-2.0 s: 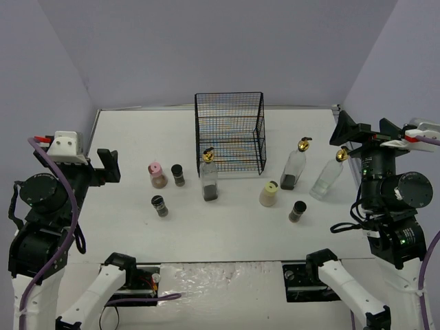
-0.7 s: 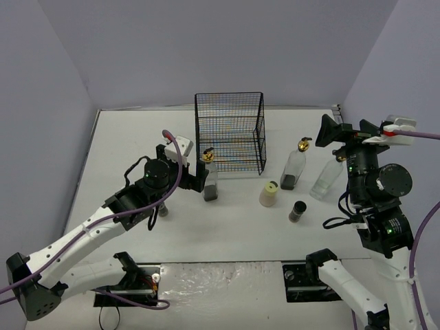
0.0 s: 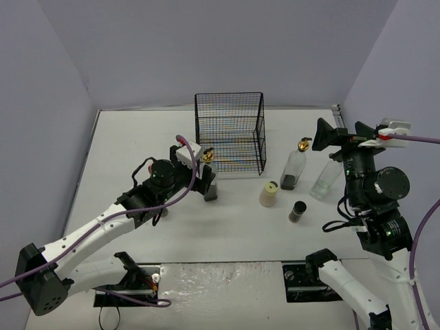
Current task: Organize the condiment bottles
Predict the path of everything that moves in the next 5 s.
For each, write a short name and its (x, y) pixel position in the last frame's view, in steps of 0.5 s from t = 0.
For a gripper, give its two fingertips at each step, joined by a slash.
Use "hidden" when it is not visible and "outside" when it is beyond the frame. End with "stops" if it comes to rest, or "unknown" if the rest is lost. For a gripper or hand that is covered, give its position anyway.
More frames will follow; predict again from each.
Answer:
robot's left gripper: (198, 161)/(216, 173) (201, 156)/(216, 169) (205, 158)/(219, 171) (204, 159)/(219, 171) (206, 158)/(220, 170) (207, 157)/(222, 167) (201, 156)/(220, 163) (201, 158)/(221, 163) (203, 161)/(224, 163) (204, 159)/(220, 160) (207, 158)/(218, 159)
robot's right gripper: (320, 118)/(354, 120) (317, 121)/(351, 121) (316, 121)/(349, 122) (315, 122)/(348, 122) (313, 122)/(347, 122) (312, 122)/(346, 122) (311, 123)/(345, 122) (313, 125)/(346, 124) stops

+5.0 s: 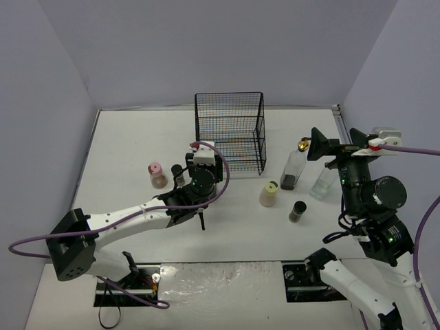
glass bottle with dark sauce: (209, 177) (205, 179) (197, 175) (199, 139) (206, 109) (213, 88) (209, 84) (210, 82) (212, 106) (214, 114) (214, 114)
robot's left gripper: (206, 158)/(219, 159) (204, 160)/(210, 161) (198, 156)/(204, 157) (194, 119)/(201, 120) (204, 79)/(210, 80) (213, 59)/(220, 61) (210, 58)/(216, 59) (210, 54)/(216, 56) (214, 86)/(219, 87) (214, 94)/(219, 95) (210, 94)/(220, 95)
robot's right gripper: (314, 127)/(348, 127) (313, 128)/(347, 127) (312, 128)/(346, 127) (306, 128)/(340, 126) (293, 131)/(325, 127) (283, 132)/(314, 126) (279, 133)/(309, 127) (278, 133)/(308, 127) (277, 135)/(306, 129) (276, 137)/(305, 131) (275, 138)/(304, 132)

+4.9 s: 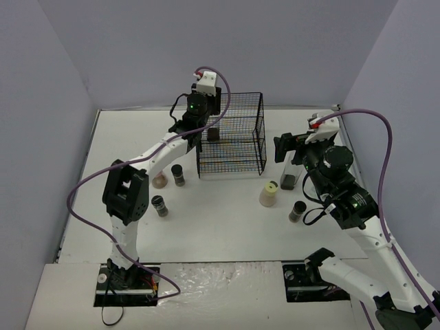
glass bottle with dark sauce: (294, 166) (294, 166) (294, 166) (294, 166) (294, 166) (294, 166) (294, 166) (295, 166) (298, 161) (291, 115) (264, 85)
robot's left gripper: (211, 94)/(219, 95) (202, 91)/(224, 94) (177, 88)/(205, 91) (160, 138)/(187, 143) (142, 145)/(170, 150) (137, 144)/(165, 148) (136, 144)/(164, 148) (136, 144)/(164, 148) (136, 145)/(164, 149) (134, 145)/(162, 148) (129, 149)/(157, 152)
robot's right gripper: (275, 138)/(304, 132) (278, 137)/(307, 132) (290, 149)/(319, 151) (282, 152)/(308, 156) (292, 147)/(313, 152) (290, 146)/(309, 149) (292, 145)/(307, 147) (298, 145)/(304, 145) (299, 135)/(306, 135) (299, 78)/(307, 78) (266, 49)/(274, 48)

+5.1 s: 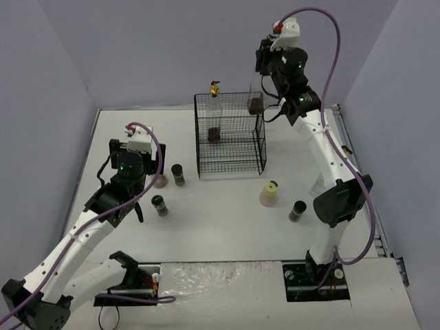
glass bottle with dark sauce: (260, 82) (241, 87) (232, 105) (234, 113) stops
robot's right gripper: (258, 50)/(265, 49) (234, 56)/(240, 54) (227, 81)/(233, 80) (228, 89)/(234, 89) (226, 94)/(242, 92) (247, 92)/(274, 91) (299, 138)/(327, 146) (319, 156)/(345, 169) (322, 156)/(347, 170) (329, 152)/(350, 165) (329, 152)/(345, 160)

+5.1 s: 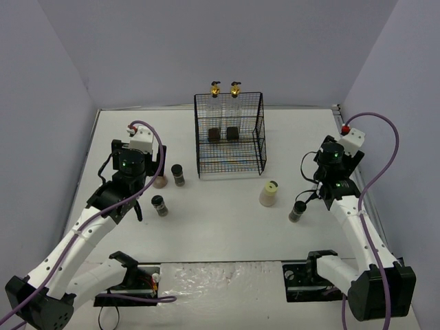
glass bottle with clear liquid: (329, 175) (329, 175) (323, 164) (312, 117) (274, 88) (259, 85) (254, 100) (251, 110) stops
robot's left gripper: (129, 153)/(157, 156) (129, 153)/(157, 156) (129, 153)/(157, 156) (129, 153)/(157, 156) (128, 153)/(156, 156) (127, 153)/(155, 155) (126, 153)/(154, 155) (125, 153)/(154, 155) (126, 153)/(154, 155) (134, 155)/(160, 158) (139, 157)/(161, 157)
robot's right gripper: (330, 152)/(345, 160) (333, 154)/(340, 157) (328, 141)/(335, 144) (320, 88)/(328, 89) (273, 55)/(281, 55) (257, 54)/(264, 54) (249, 81)/(256, 80) (247, 88)/(254, 88) (247, 85)/(267, 85) (271, 109)/(298, 108) (271, 151)/(296, 150)

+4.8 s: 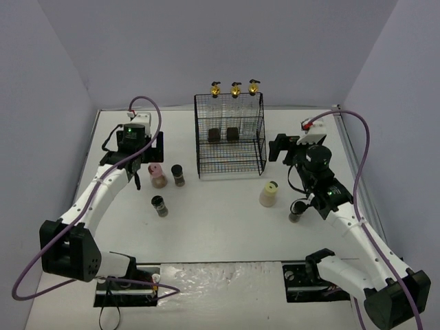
pink-capped spice shaker: (157, 175) (157, 175) (157, 175) (157, 175) (156, 175) (169, 159) (192, 133) (207, 128) (213, 131) (214, 139) (214, 145)
robot's left gripper: (136, 152)/(160, 153) (142, 167)/(163, 166) (148, 170)/(163, 170) (150, 171)/(162, 171) (151, 171)/(160, 171) (148, 158)/(158, 158) (182, 130)/(192, 132) (202, 122)/(212, 124) (208, 126)/(217, 128) (211, 135)/(220, 137) (206, 134)/(225, 137)
robot's right gripper: (270, 141)/(296, 140) (273, 152)/(298, 151) (273, 155)/(298, 154) (273, 155)/(298, 154) (273, 156)/(298, 155) (273, 156)/(298, 155) (275, 156)/(300, 155) (276, 159)/(301, 158) (277, 161)/(302, 160) stops

